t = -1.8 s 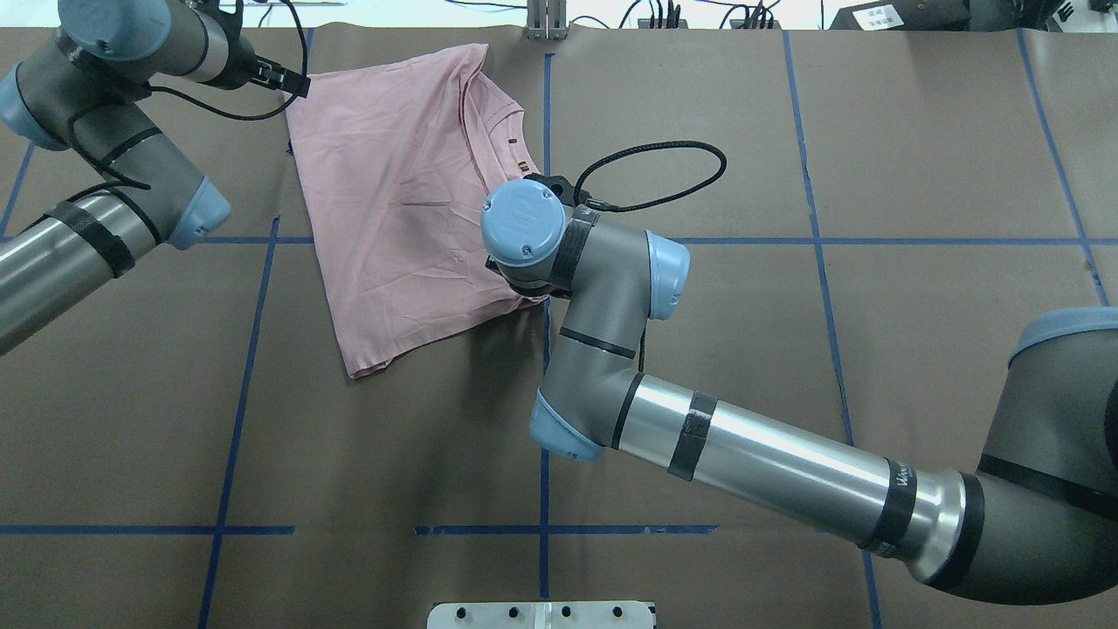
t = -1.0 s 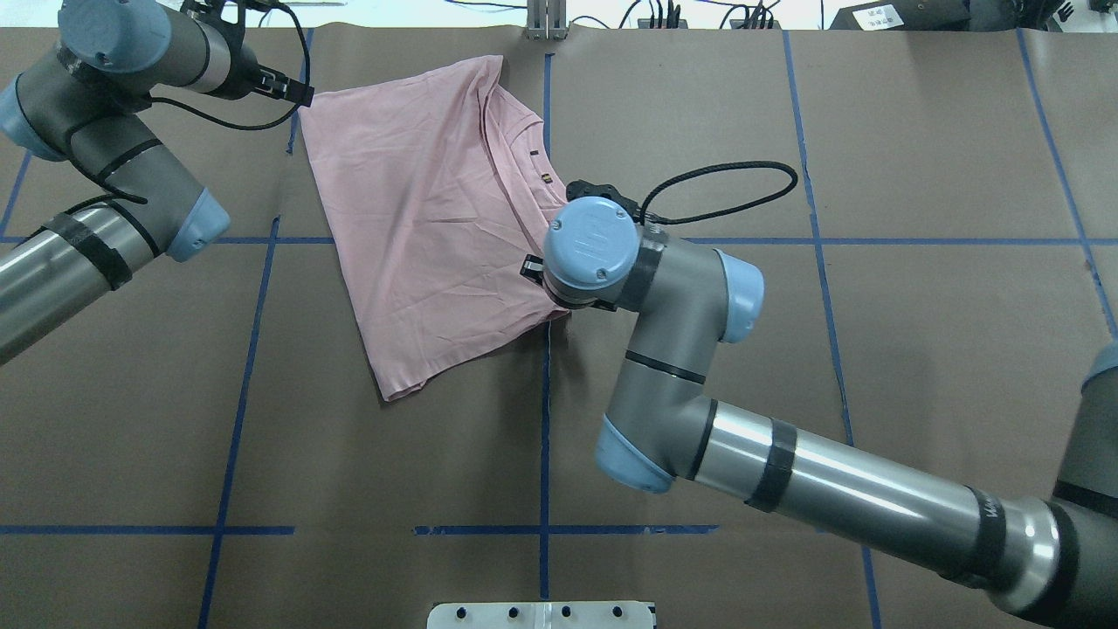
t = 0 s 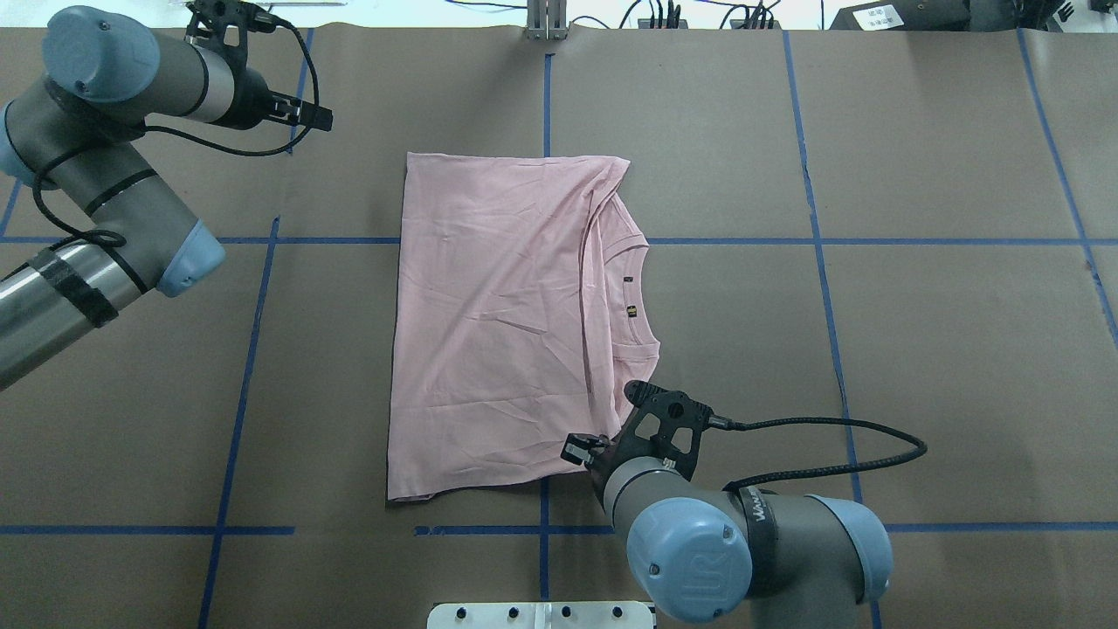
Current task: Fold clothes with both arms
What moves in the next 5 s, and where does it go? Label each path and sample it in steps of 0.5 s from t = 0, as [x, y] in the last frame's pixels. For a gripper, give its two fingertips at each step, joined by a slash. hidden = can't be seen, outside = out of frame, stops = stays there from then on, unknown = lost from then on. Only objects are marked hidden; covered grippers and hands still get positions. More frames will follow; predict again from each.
robot's left gripper: [276, 115]/[332, 128] [301, 255]/[356, 258] [333, 401]/[391, 391] [384, 475]/[416, 464] [390, 487]/[422, 476] [375, 494]/[412, 482] [380, 510]/[414, 500] [389, 509]/[410, 503] [382, 506]/[414, 497] stops

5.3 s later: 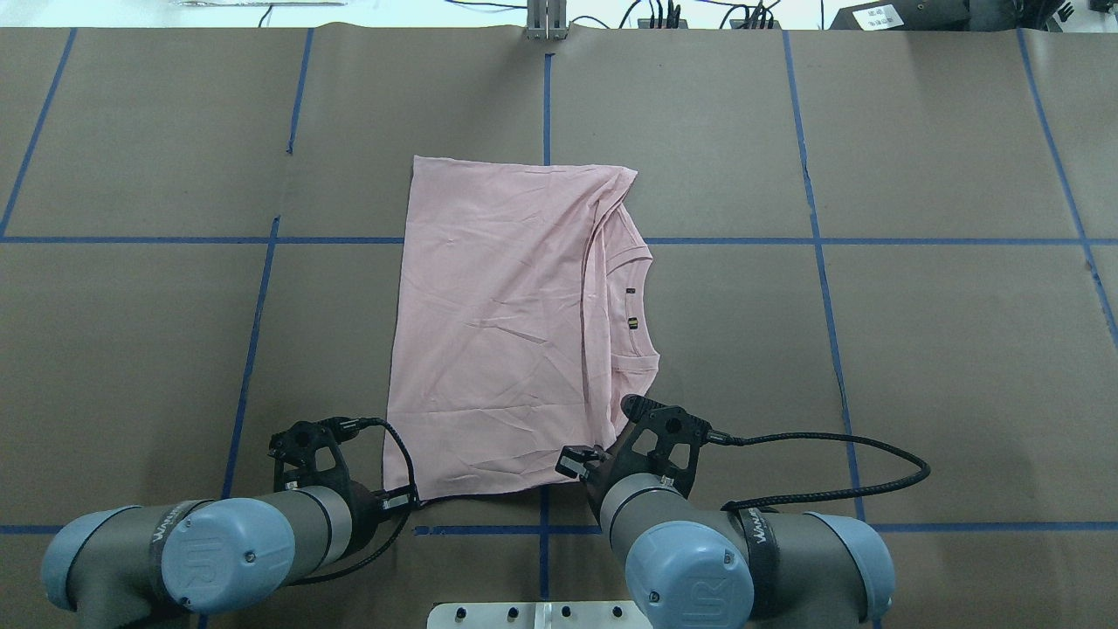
pink shirt: [512, 327] [512, 327] [525, 361] [540, 398] [543, 394] [544, 371] [547, 346] [551, 327] stops
robot's left gripper: [384, 502]/[410, 495] [397, 498]/[398, 498] [401, 489]/[402, 489] [391, 507]/[391, 507] [402, 453]/[403, 453] [418, 349]/[419, 349] [429, 264]/[431, 264] [377, 181]/[424, 184] [363, 169]/[427, 176] [234, 134]/[301, 158] outside
robot's right gripper: [597, 454]/[600, 455] [598, 454]/[600, 455] [608, 455]/[611, 456] [641, 491]/[644, 492] [643, 482]/[647, 483] [636, 394]/[639, 396] [635, 306]/[638, 307] [631, 207]/[657, 212] [634, 174]/[695, 182] [769, 150]/[836, 147] [1073, 137]/outside

